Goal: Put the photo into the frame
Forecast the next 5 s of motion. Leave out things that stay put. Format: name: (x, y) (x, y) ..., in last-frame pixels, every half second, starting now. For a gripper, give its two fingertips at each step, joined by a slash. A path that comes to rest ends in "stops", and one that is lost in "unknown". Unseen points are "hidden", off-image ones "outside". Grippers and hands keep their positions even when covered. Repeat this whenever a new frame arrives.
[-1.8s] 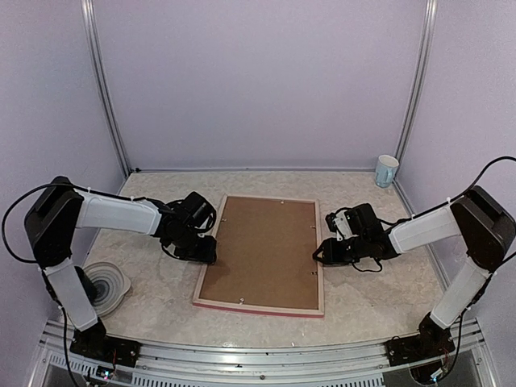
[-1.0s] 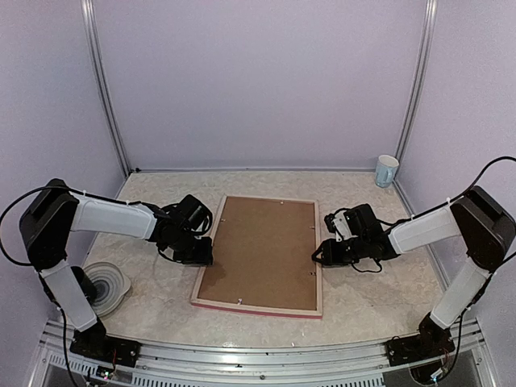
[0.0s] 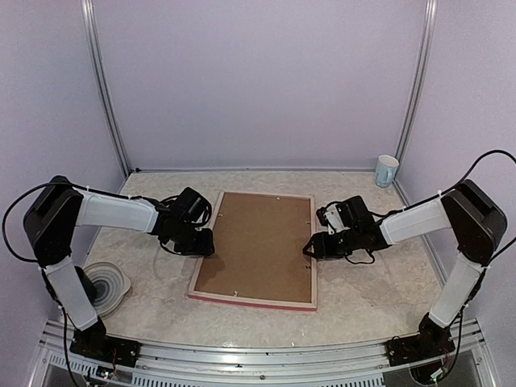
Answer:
robot's left gripper: (201, 251)/(214, 251) (190, 218)/(218, 219) (239, 243)/(259, 269) (266, 276)/(272, 305) (276, 289)/(277, 311) (276, 295)/(277, 309) (278, 302)/(278, 307) (275, 302)/(275, 306) (275, 289)/(275, 294) (272, 297)/(273, 301) (273, 296)/(273, 300)
robot's right gripper: (304, 252)/(317, 252) (311, 245)/(334, 242) (325, 243)/(349, 241) (329, 244)/(352, 242) (328, 250)/(350, 248) (327, 251)/(349, 250) (326, 251)/(347, 251) (320, 259)/(338, 262) (312, 255)/(322, 266) (304, 250)/(306, 264) (301, 256)/(301, 261)

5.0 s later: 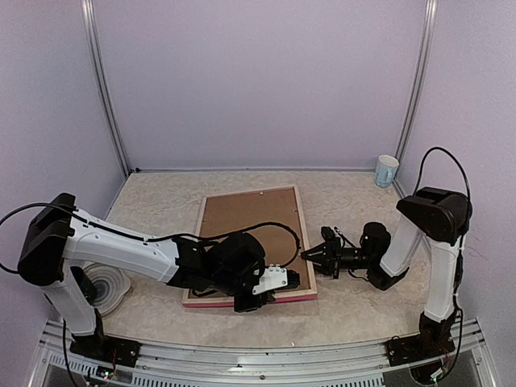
pink picture frame: (251, 244) (248, 242) (245, 241) (242, 239) (238, 232) (229, 214) (222, 200) (227, 204) (232, 208) (236, 212) (239, 216)
robot's left gripper: (273, 296)/(273, 300) (265, 281)/(270, 311) (252, 278)/(258, 296) (250, 284)/(253, 293) (246, 271)/(250, 279) (228, 232)/(236, 241) (209, 204)/(218, 212) (213, 208)/(220, 216) (220, 217)/(227, 226) (227, 228)/(232, 238) (229, 230)/(234, 241)
robot's right gripper: (301, 256)/(301, 261) (299, 255)/(299, 260) (295, 250)/(296, 255) (294, 247)/(294, 255) (294, 232)/(294, 247) (312, 203)/(312, 220) (314, 202)/(320, 214) (313, 206)/(320, 217) (314, 204)/(331, 191) (297, 229)/(310, 190) (302, 211)/(318, 164)

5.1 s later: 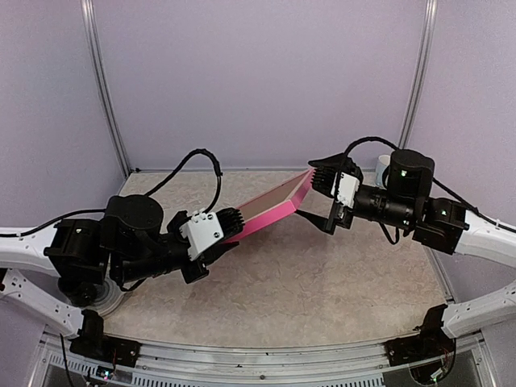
pink picture frame: (239, 218) (242, 223) (241, 227) (238, 222) (239, 203) (240, 184) (259, 173) (285, 165) (308, 172) (316, 184) (316, 198)
robot's left gripper: (232, 232)/(237, 243) (233, 239)/(237, 250) (228, 246)/(231, 258) (217, 217)/(234, 265) (178, 186)/(209, 227) (169, 187)/(205, 221) (168, 189)/(204, 222) (167, 190)/(203, 222) (168, 190)/(204, 223) (168, 191)/(204, 223) (172, 196)/(207, 228)
robot's right gripper: (296, 212)/(310, 165) (293, 228)/(294, 192) (295, 223)/(295, 209) (295, 230)/(294, 217) (290, 217)/(291, 206) (286, 195)/(290, 187) (295, 171)/(300, 167) (322, 154)/(328, 154) (350, 162)/(355, 164) (363, 184)/(367, 188) (367, 209)/(369, 214)

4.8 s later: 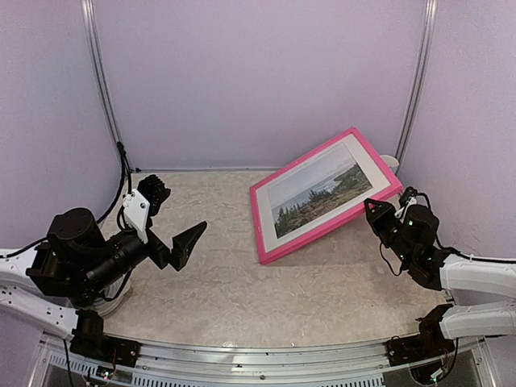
pink picture frame: (318, 194) (314, 204) (299, 208) (292, 210) (287, 211) (286, 213) (285, 218) (284, 222) stops
robot's left gripper: (170, 192)/(206, 225) (176, 201)/(211, 231) (177, 209)/(208, 214) (204, 234)/(227, 235) (206, 233)/(227, 233) (210, 235)/(227, 236) (211, 238)/(221, 239) (209, 241)/(219, 242) (207, 241)/(217, 242) (199, 234)/(219, 234) (202, 226)/(227, 225)
robot's right gripper: (366, 201)/(368, 205) (360, 219)/(361, 224) (342, 232)/(343, 236) (332, 237)/(333, 242) (329, 238)/(330, 243) (327, 240)/(328, 245) (323, 247)/(325, 254) (320, 255)/(327, 268) (310, 249)/(325, 271) (328, 218)/(352, 233) (350, 217)/(376, 227)

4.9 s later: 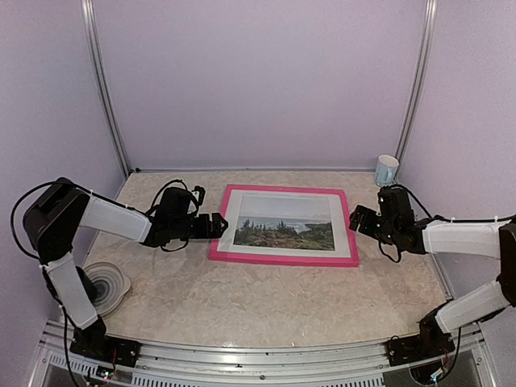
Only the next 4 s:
pink picture frame: (284, 224) (284, 224) (283, 223) (277, 229) (272, 235) stops
robot's left gripper: (202, 226)/(227, 225) (207, 233)/(231, 230) (210, 238)/(233, 236) (209, 244)/(232, 241) (198, 256)/(222, 254) (192, 254)/(218, 253) (148, 206)/(173, 199) (113, 199)/(142, 194) (102, 201)/(129, 194)
robot's right gripper: (351, 216)/(377, 227) (336, 218)/(361, 223) (328, 229)/(352, 233) (326, 229)/(348, 233) (319, 239)/(342, 242) (324, 233)/(349, 234) (351, 196)/(380, 191) (371, 199)/(402, 193) (396, 191)/(425, 192)

